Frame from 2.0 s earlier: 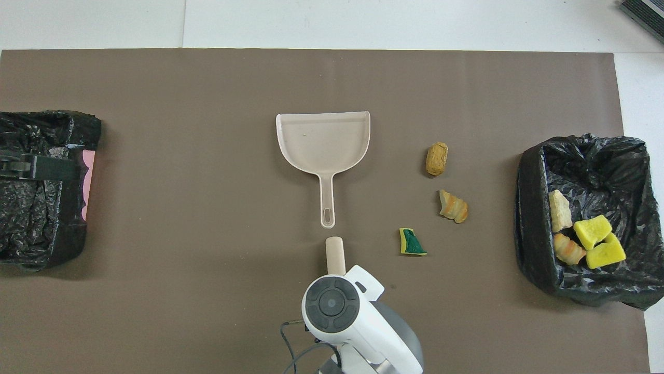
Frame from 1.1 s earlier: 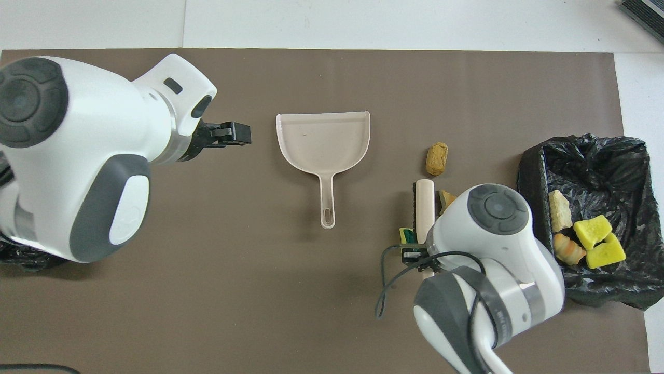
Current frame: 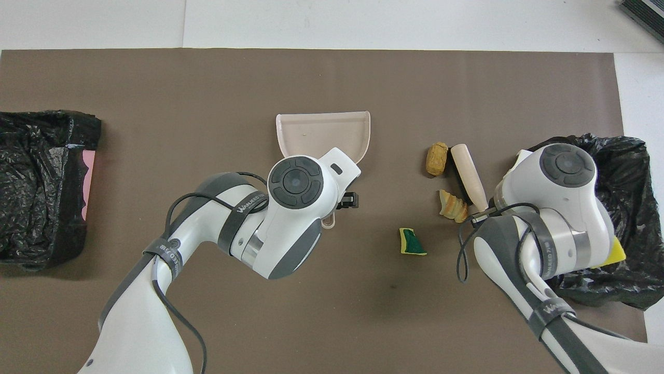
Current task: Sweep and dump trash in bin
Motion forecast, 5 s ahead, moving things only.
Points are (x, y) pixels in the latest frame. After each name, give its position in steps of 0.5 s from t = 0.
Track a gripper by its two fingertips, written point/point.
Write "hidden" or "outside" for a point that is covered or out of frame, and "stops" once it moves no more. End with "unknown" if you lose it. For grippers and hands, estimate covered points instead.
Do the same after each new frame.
beige dustpan: (324, 152) (324, 152) (323, 151) (300, 127) (246, 133) (237, 172) (272, 192) (274, 196) (272, 203) stops
beige hand brush: (479, 198) (464, 197) (446, 201) (443, 191) (465, 192) (489, 218) (480, 252) (460, 259) (404, 254) (358, 246) (317, 245)
brown nugget: (437, 159) (408, 165) (380, 170) stops
striped pastry piece: (453, 206) (445, 211) (433, 220) (433, 220) (433, 220) (433, 220) (433, 220) (426, 219) (389, 211) (340, 202) (292, 200)
green and yellow sponge piece: (412, 242) (412, 242) (412, 242) (412, 242) (412, 242) (412, 242) (412, 242) (408, 241) (383, 234) (329, 223) (267, 218)
robot's left gripper: (343, 202)/(305, 202) (343, 203)/(308, 202) (329, 200)/(316, 200) (287, 184)/(274, 180) (191, 182)/(180, 172) (165, 208)/(159, 195) (211, 217)/(208, 204) (214, 227)/(210, 214) stops
robot's right gripper: (492, 216)/(483, 220) (474, 213)/(467, 220) (468, 206)/(464, 215) (474, 197)/(471, 206) (489, 206)/(482, 213) (510, 241)/(500, 244) (489, 277)/(478, 277) (450, 287)/(439, 285) (394, 275)/(384, 272) (344, 272)/(334, 270) (321, 274)/(311, 273)

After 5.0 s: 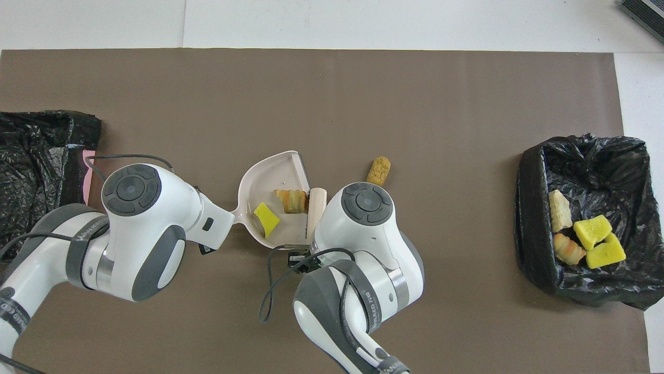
beige dustpan: (272, 203) (273, 197) (279, 196) (283, 197) (282, 197) (274, 189) (235, 156) (145, 119) (66, 123) (35, 132) (2, 163)
beige hand brush: (314, 246) (379, 210) (422, 191) (371, 216) (356, 225) (366, 225) (353, 251) (315, 290) (298, 312) (298, 317) (299, 319)
brown nugget: (379, 172) hidden (377, 173) (341, 193) (318, 201) (285, 210) (253, 173) (169, 133) (93, 132) (47, 143) (1, 157)
striped pastry piece: (292, 201) (294, 194) (300, 192) (303, 193) (294, 193) (266, 183) (225, 153) (133, 118) (54, 123) (35, 126) hidden
green and yellow sponge piece: (267, 218) (270, 214) (277, 213) (281, 214) (277, 214) (263, 204) (227, 175) (141, 141) (65, 145) (47, 149) hidden
robot's left gripper: (215, 231)/(211, 218) (218, 229)/(213, 217) (227, 228)/(222, 217) (229, 229)/(225, 217) (229, 231)/(224, 219) (225, 229)/(219, 218) (200, 205)/(190, 196) (104, 182)/(91, 176) (5, 199)/outside outside outside
robot's right gripper: (321, 274)/(310, 273) (389, 235)/(379, 234) (433, 213)/(423, 215) (380, 238)/(371, 242) (346, 263)/(337, 268) (392, 249)/(382, 253) (373, 283)/(362, 288) (322, 326)/(310, 328) (307, 345)/(297, 346) (312, 346)/(295, 348) (320, 330)/(278, 334)

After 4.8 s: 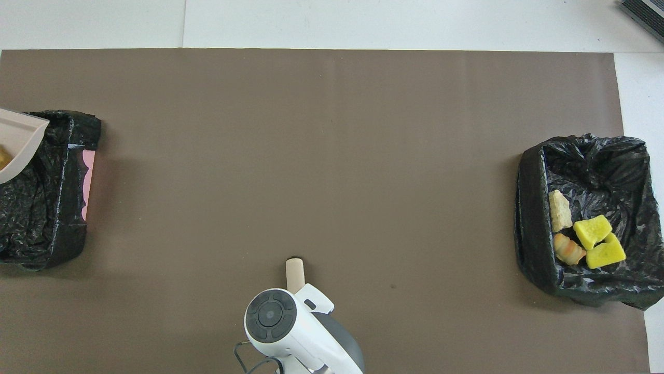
beige dustpan: (2, 145) (2, 193) hidden hidden (2, 151) (43, 98) (162, 112) (229, 122) (297, 142) (316, 151) (316, 155)
brown nugget: (1, 157) hidden (44, 203) (44, 203) (44, 204) (44, 204) hidden hidden (44, 204) stops
robot's left gripper: outside outside outside outside outside outside (140, 175)/(125, 170) (252, 186)/(239, 184) (304, 202)/(291, 201) (316, 207)/(303, 206) (318, 209)/(305, 208)
robot's right gripper: (317, 338)/(281, 342) (330, 302)/(286, 303) (380, 243)/(332, 246) (457, 191)/(408, 198) (533, 166)/(483, 171) (577, 154)/(521, 157) (638, 151)/(582, 151) (652, 153)/(595, 151) (651, 154)/(595, 152) (649, 154)/(593, 152) (643, 153)/(586, 153)

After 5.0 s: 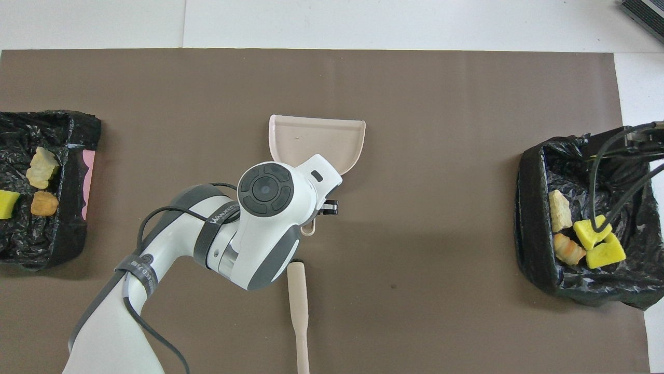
robot's left gripper: (318, 209)/(305, 208) (320, 211)/(302, 211) (315, 207)/(277, 208) (259, 184)/(219, 189) (174, 183)/(132, 182) (102, 173)/(55, 168) (42, 166)/outside (25, 171)/outside (39, 179)/outside (39, 186)/outside (37, 186)/outside
robot's right gripper: (643, 153)/(586, 153) (643, 153)/(586, 153) (643, 153)/(586, 153) (643, 153)/(586, 153) (643, 153)/(586, 153) (641, 153)/(585, 153) (620, 153)/(564, 153) (622, 154)/(566, 152) (623, 159)/(566, 157) stops

